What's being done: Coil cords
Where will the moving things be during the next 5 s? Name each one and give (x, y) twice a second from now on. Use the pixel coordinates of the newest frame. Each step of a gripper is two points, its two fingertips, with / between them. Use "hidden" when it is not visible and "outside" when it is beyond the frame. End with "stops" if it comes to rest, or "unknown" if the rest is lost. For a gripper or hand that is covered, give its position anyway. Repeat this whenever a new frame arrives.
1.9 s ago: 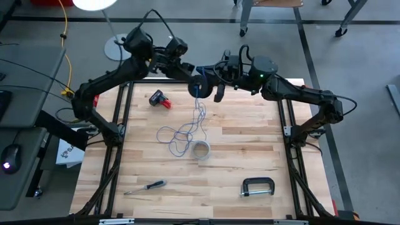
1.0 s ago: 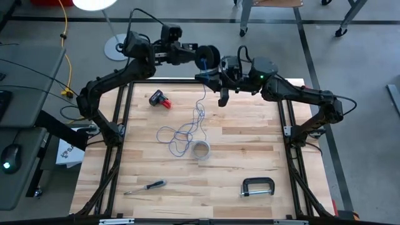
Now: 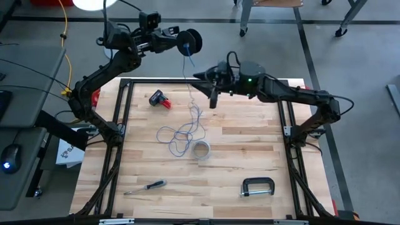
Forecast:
black cord spool: (189, 42) (190, 43) (190, 41) (178, 28) (178, 50) (179, 71) (191, 88) (204, 93) (209, 84) (202, 63) (193, 49)
robot's left gripper: (179, 42)/(179, 42) (179, 42)/(179, 42) (179, 40)/(179, 40) (168, 28)/(168, 28) (163, 49)/(163, 49) (172, 68)/(172, 68) (180, 87)/(180, 87) (197, 90)/(197, 90) (202, 81)/(202, 81) (192, 55)/(192, 55) (176, 43)/(176, 43)
robot's right gripper: (191, 83)/(193, 76) (185, 82)/(188, 74) (185, 79)/(186, 76) (192, 85)/(192, 85) (205, 77)/(205, 77) (207, 72)/(207, 72) (208, 67)/(208, 67) (198, 71)/(198, 71) (193, 76)/(193, 76) (189, 81)/(189, 81) (189, 81)/(189, 81)

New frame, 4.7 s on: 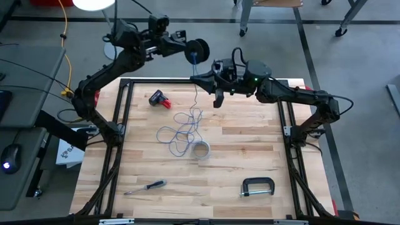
black cord spool: (197, 51) (190, 48) (183, 43) (178, 38) (179, 37) (179, 35) (173, 46) (174, 74) (186, 93) (198, 103) (196, 103)
robot's left gripper: (186, 46)/(186, 46) (175, 42)/(175, 42) (171, 40)/(171, 40) (166, 37)/(166, 37) (168, 36)/(168, 36) (168, 35)/(168, 35) (163, 39)/(163, 39) (166, 70)/(166, 70) (184, 88)/(184, 88) (193, 95)/(193, 95) (191, 95)/(191, 95)
robot's right gripper: (189, 81)/(189, 81) (190, 76)/(190, 76) (190, 77)/(193, 69) (183, 84)/(186, 76) (181, 84)/(184, 78) (182, 82)/(182, 82) (196, 89)/(196, 89) (204, 77)/(204, 77) (203, 75)/(203, 75) (201, 84)/(201, 84) (213, 100)/(213, 100)

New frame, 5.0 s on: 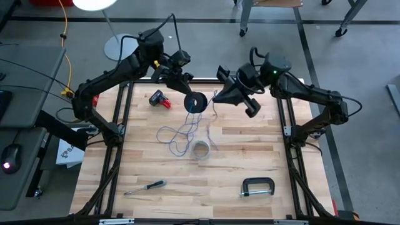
black cord spool: (196, 103) (189, 104) (182, 105) (176, 106) (164, 89) (169, 49) (157, 36) (151, 28) (152, 28) (153, 26) (154, 24)
thin blue cord: (189, 128) (186, 127) (184, 127) (182, 126) (179, 126) (178, 121) (177, 119) (176, 117) stops
robot's left gripper: (191, 95)/(191, 95) (185, 106)/(185, 106) (186, 108)/(186, 108) (167, 97)/(166, 97) (152, 80)/(152, 80) (156, 45)/(156, 45) (145, 35)/(145, 35) (137, 29)/(137, 29) (140, 30)/(140, 30) (143, 28)/(143, 28) (143, 26)/(143, 26)
robot's right gripper: (213, 100)/(213, 100) (216, 90)/(216, 90) (201, 89)/(201, 89) (184, 84)/(184, 84) (174, 94)/(174, 94) (173, 94)/(173, 94) (167, 87)/(165, 85) (163, 85)/(164, 75) (164, 74)/(165, 68) (164, 73)/(165, 68) (165, 69)/(165, 68)

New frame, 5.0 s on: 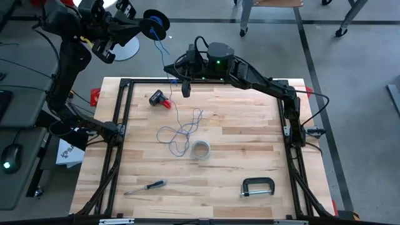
black cord spool: (154, 24) (156, 26) (157, 26) (154, 23) (151, 20) (151, 27) (154, 34) (154, 24) (158, 27) (161, 30) (161, 29)
robot's left gripper: (143, 26)/(143, 26) (144, 28)/(144, 29) (146, 28)/(146, 28) (151, 27)/(151, 27) (144, 14)/(144, 14) (142, 30)/(142, 30) (146, 31)/(146, 31) (142, 20)/(142, 20) (148, 26)/(148, 26) (150, 28)/(150, 28) (151, 27)/(151, 27)
robot's right gripper: (165, 69)/(165, 68) (164, 70)/(166, 65) (165, 68)/(167, 63) (165, 69)/(167, 65) (172, 67)/(172, 67) (189, 63)/(189, 63) (193, 58)/(193, 58) (174, 68)/(176, 58) (166, 71)/(170, 60) (166, 70)/(170, 60) (165, 72)/(168, 64)

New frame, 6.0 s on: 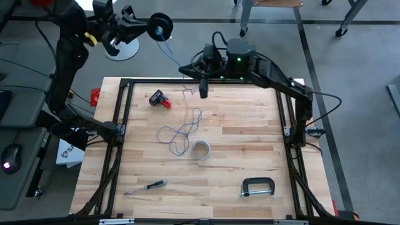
black cord spool: (159, 27) (162, 48) (170, 72) (188, 90) (196, 89) (190, 76) (181, 59) (170, 47) (160, 36) (152, 26) (144, 17)
thin blue cord: (179, 114) (181, 116) (183, 118) (184, 120) (184, 122) (183, 121) (182, 119) (179, 117) (177, 115) (175, 111) (173, 108)
robot's left gripper: (150, 26)/(150, 27) (146, 45)/(146, 45) (162, 65)/(162, 65) (183, 87)/(183, 87) (184, 80)/(184, 80) (180, 75)/(180, 75) (164, 49)/(164, 49) (158, 39)/(158, 39) (146, 34)/(146, 34) (134, 27)/(134, 28) (128, 15)/(128, 15)
robot's right gripper: (179, 71)/(179, 71) (192, 63)/(192, 63) (191, 57)/(191, 57) (191, 53)/(191, 53) (189, 59)/(189, 59) (179, 68)/(179, 68) (177, 70)/(177, 70) (170, 80)/(171, 72) (172, 77)/(173, 75) (173, 78)/(174, 71) (176, 79)/(176, 79)

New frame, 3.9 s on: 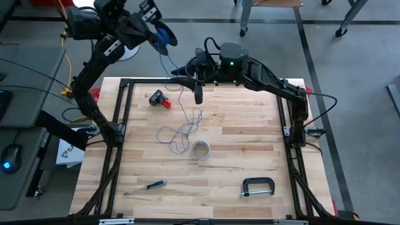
black cord spool: (161, 38) (153, 28) (145, 19) (141, 12) (141, 10) (141, 7) (134, 8) (120, 18) (116, 32) (120, 49) (117, 69)
thin blue cord: (177, 116) (175, 112) (173, 109) (172, 106) (172, 106) (173, 106) (175, 107) (178, 112) (179, 116) (179, 121) (179, 125)
robot's left gripper: (148, 36)/(148, 36) (136, 29)/(136, 29) (129, 20)/(129, 20) (126, 12)/(126, 12) (127, 13)/(127, 13) (128, 10)/(128, 11) (123, 7)/(123, 7) (109, 20)/(109, 20) (106, 37)/(106, 37) (114, 51)/(114, 51) (114, 69)/(114, 69)
robot's right gripper: (171, 79)/(172, 73) (173, 77)/(174, 71) (174, 76)/(174, 76) (172, 70)/(173, 66) (162, 79)/(165, 71) (165, 79)/(165, 79) (188, 94)/(188, 94) (207, 101)/(207, 101) (215, 114)/(215, 114) (217, 129)/(217, 129) (220, 129)/(220, 129)

